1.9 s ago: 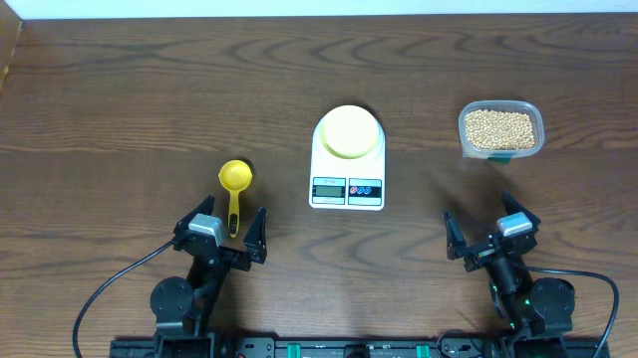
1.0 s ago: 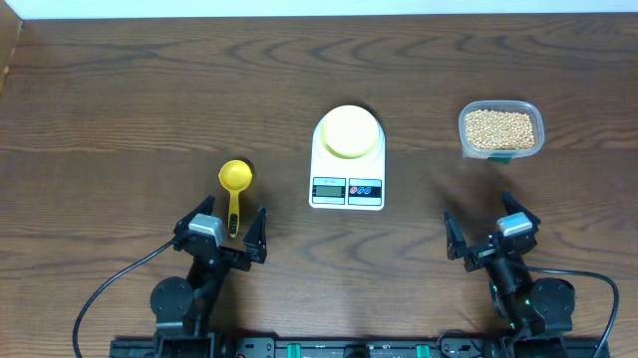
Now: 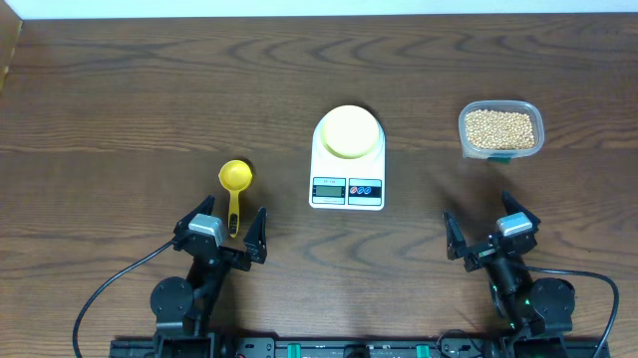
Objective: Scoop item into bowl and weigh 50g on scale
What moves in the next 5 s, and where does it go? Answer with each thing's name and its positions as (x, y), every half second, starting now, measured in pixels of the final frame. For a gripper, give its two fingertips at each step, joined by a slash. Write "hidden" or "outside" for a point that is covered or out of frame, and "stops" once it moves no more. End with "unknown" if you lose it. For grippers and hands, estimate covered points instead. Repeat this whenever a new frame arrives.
robot's left gripper: (215, 198)/(262, 210) (215, 198)/(262, 210) (215, 198)/(262, 210) (215, 198)/(262, 210) (215, 198)/(262, 210) (215, 198)/(262, 210) (215, 198)/(261, 209) (208, 199)/(253, 198) (203, 152)/(252, 148) (209, 157)/(256, 152) (209, 157)/(256, 152)

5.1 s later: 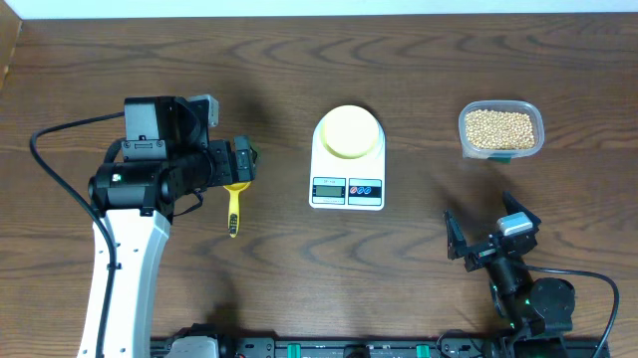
robot's left gripper: (209, 157)/(256, 152) (209, 157)/(256, 152) (209, 157)/(256, 152) (209, 157)/(256, 152) (212, 162)/(254, 158) (219, 167)/(247, 164) (214, 170)/(243, 166) (222, 197)/(249, 192) (226, 212)/(251, 206) (226, 195)/(251, 190) (229, 198)/(250, 192)

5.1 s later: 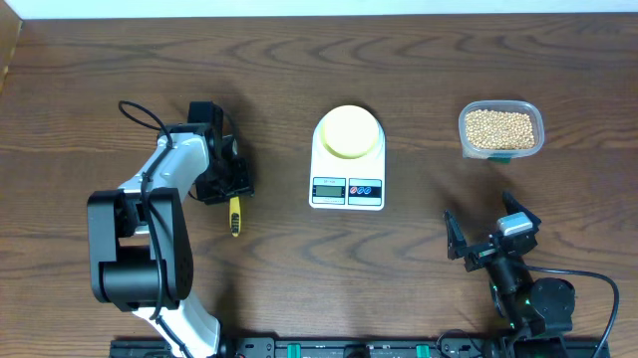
robot's left gripper: (229, 197)/(250, 192) (228, 195)/(251, 189) (221, 193)/(253, 185) (229, 193)/(250, 188) (233, 192)/(245, 189) (231, 193)/(240, 189) (232, 192)/(238, 190) (231, 192)/(239, 189) (231, 192)/(239, 189) (220, 177)/(228, 173) (221, 180)/(229, 176)

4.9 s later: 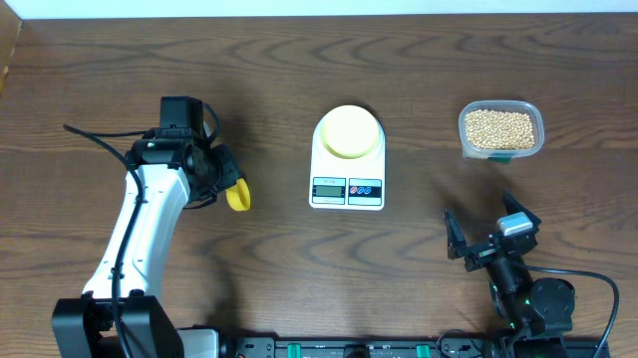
yellow measuring scoop: (233, 190) (233, 190) (233, 189) (234, 189) (234, 189) (235, 189) (238, 198) (231, 212) (227, 213) (224, 204) (220, 199)
robot's left gripper: (221, 180)/(229, 176) (221, 180)/(229, 176) (221, 179)/(229, 175) (221, 179)/(229, 175) (224, 175)/(227, 174) (226, 173)/(228, 172) (233, 195)/(234, 194) (229, 234)/(241, 228) (226, 235)/(242, 225) (218, 216)/(235, 208) (211, 200)/(227, 188)
robot's right gripper: (447, 211)/(500, 194) (447, 211)/(500, 194) (447, 211)/(500, 194) (447, 211)/(500, 194) (447, 211)/(500, 194) (448, 210)/(500, 194) (458, 205)/(513, 194) stops

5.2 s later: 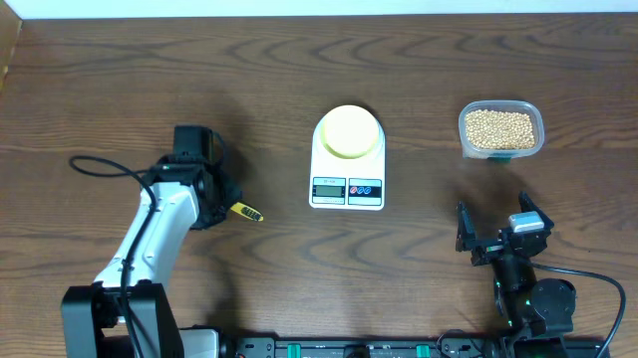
yellow measuring scoop: (219, 198) (218, 196) (216, 194) (216, 196) (214, 195) (212, 194) (211, 183) (214, 138) (239, 123) (267, 121) (280, 115)
robot's left gripper: (214, 210)/(229, 197) (212, 212)/(233, 195) (213, 202)/(234, 189) (213, 207)/(232, 196) (213, 203)/(224, 196) (216, 201)/(223, 197) (217, 190)/(223, 186) (219, 130)/(221, 126) (255, 130)/(255, 124) (284, 132)/(284, 127) (299, 125)/(300, 120)
robot's right gripper: (461, 203)/(517, 194) (461, 203)/(517, 194) (461, 203)/(516, 194) (461, 203)/(516, 194) (461, 203)/(516, 194) (460, 204)/(515, 194) (478, 187)/(537, 181) (441, 95)/(492, 84) (368, 108)/(395, 97) (303, 131)/(330, 119) (300, 124)/(315, 120)

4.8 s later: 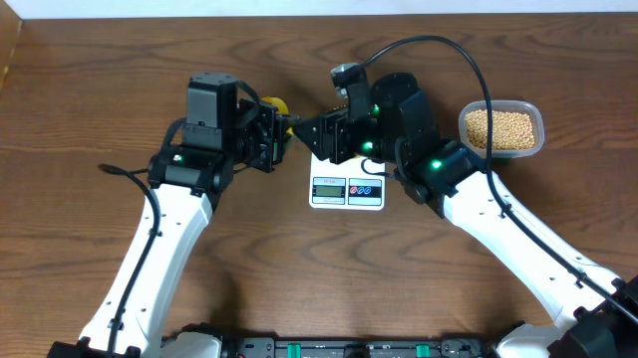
yellow measuring scoop: (279, 115) (282, 114) (324, 104) (392, 87) (483, 87) (526, 120) (518, 122) stops
robot's left gripper: (295, 124)/(295, 119) (299, 122)/(300, 116) (301, 122)/(301, 116) (285, 130)/(302, 102) (269, 131)/(306, 109) (267, 137)/(307, 119) (267, 137)/(307, 120) (267, 137)/(307, 120) (267, 137)/(307, 120) (267, 137)/(307, 120) (264, 152)/(307, 140)
robot's right gripper: (295, 127)/(315, 121) (298, 126)/(311, 122) (302, 126)/(302, 126) (358, 100)/(358, 100) (518, 85)/(518, 85) (533, 113)/(533, 113) (525, 114)/(525, 114) (520, 113)/(520, 113) (508, 119)/(523, 120) (509, 68)/(560, 72) (513, 66)/(564, 70)

